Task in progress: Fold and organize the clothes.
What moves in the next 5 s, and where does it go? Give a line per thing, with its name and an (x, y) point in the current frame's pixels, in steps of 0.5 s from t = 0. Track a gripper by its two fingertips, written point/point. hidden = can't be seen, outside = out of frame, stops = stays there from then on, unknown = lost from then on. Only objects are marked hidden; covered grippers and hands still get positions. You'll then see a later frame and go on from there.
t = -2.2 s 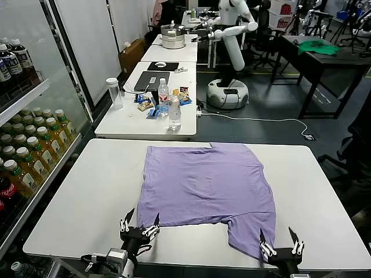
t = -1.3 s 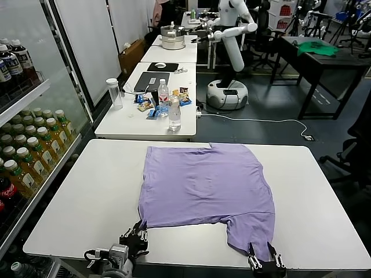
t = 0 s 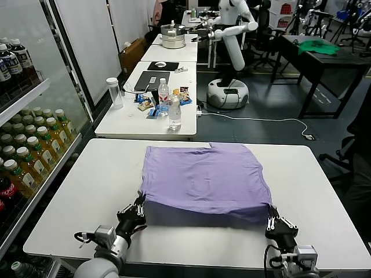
purple T-shirt: (206, 180) (203, 175) (203, 174) (203, 174) (203, 174) (204, 174) (205, 177) (207, 186) (207, 192) (207, 199) (207, 203)
robot's left gripper: (143, 194)/(145, 194) (145, 184)/(146, 184) (144, 180)/(147, 180) (136, 186)/(152, 187) (140, 192)/(155, 193) (147, 193)/(150, 193) (147, 196)/(149, 196) (142, 214)/(144, 214) (130, 222)/(140, 222) (122, 202)/(145, 204) (133, 180)/(154, 181)
robot's right gripper: (269, 202)/(267, 202) (262, 184)/(260, 184) (257, 179)/(250, 180) (273, 186)/(253, 188) (273, 196)/(254, 197) (262, 198)/(257, 198) (262, 201)/(260, 201) (272, 220)/(270, 220) (282, 231)/(271, 232) (286, 205)/(261, 208) (265, 174)/(243, 175)

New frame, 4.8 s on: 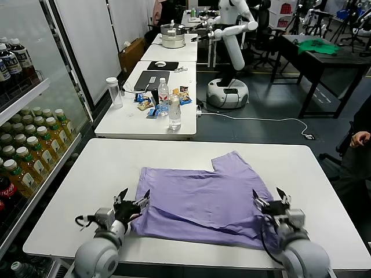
purple T-shirt: (207, 203) (207, 203) (207, 203) (207, 203) (207, 204) (207, 206) (207, 209) (207, 213) (208, 217) (206, 217) (202, 216)
robot's left gripper: (128, 188)/(150, 189) (139, 173)/(159, 174) (137, 170)/(156, 170) (143, 172)/(156, 172) (149, 172)/(151, 172) (144, 166)/(145, 166) (139, 174)/(140, 174) (140, 190)/(141, 190) (131, 197)/(143, 198) (132, 209)/(152, 210) (134, 210)/(141, 210)
robot's right gripper: (273, 185)/(250, 187) (257, 164)/(237, 166) (251, 159)/(232, 160) (248, 162)/(234, 163) (239, 164)/(236, 164) (243, 157)/(242, 157) (258, 165)/(257, 165) (269, 190)/(268, 190) (275, 198)/(263, 198) (283, 203)/(259, 203) (284, 202)/(259, 202)

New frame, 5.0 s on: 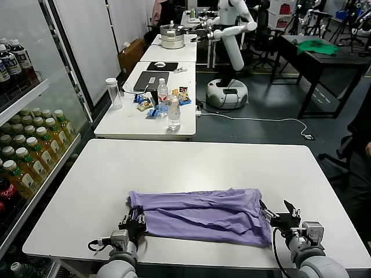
purple T-shirt: (202, 216) (166, 211) (151, 207) (166, 207) (168, 210) (169, 210) (167, 209) (162, 206) (136, 195) (112, 183) (128, 185)
robot's left gripper: (134, 210)/(141, 210) (89, 187)/(92, 187) (115, 175)/(117, 175) (166, 185)/(168, 185) (181, 190)/(194, 190) (143, 189)/(166, 190) (132, 198)/(152, 199) (136, 200)/(143, 199) (118, 184)/(119, 183) (94, 157)/(96, 157) (147, 173)/(149, 173)

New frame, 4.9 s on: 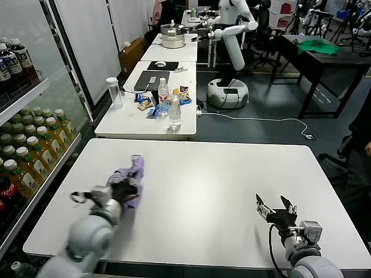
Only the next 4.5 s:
purple T-shirt: (125, 185) (141, 186) (157, 187) (173, 188) (172, 187) (191, 182) (209, 177) (220, 177) stops
robot's left gripper: (136, 172)/(137, 172) (182, 173)/(187, 175) (178, 162)/(197, 167) (120, 165)/(144, 167) (103, 172)/(129, 173) (100, 174)/(126, 175) (104, 175)/(130, 176) (111, 177)/(137, 178) (122, 180)/(147, 183) (130, 185)/(154, 188)
robot's right gripper: (280, 198)/(256, 196) (281, 196)/(257, 194) (275, 192)/(251, 191) (232, 187)/(211, 188) (204, 185)/(186, 186) (206, 179)/(200, 180) (233, 168)/(232, 168) (259, 159)/(247, 161) (285, 176)/(260, 178) (289, 184)/(262, 186)

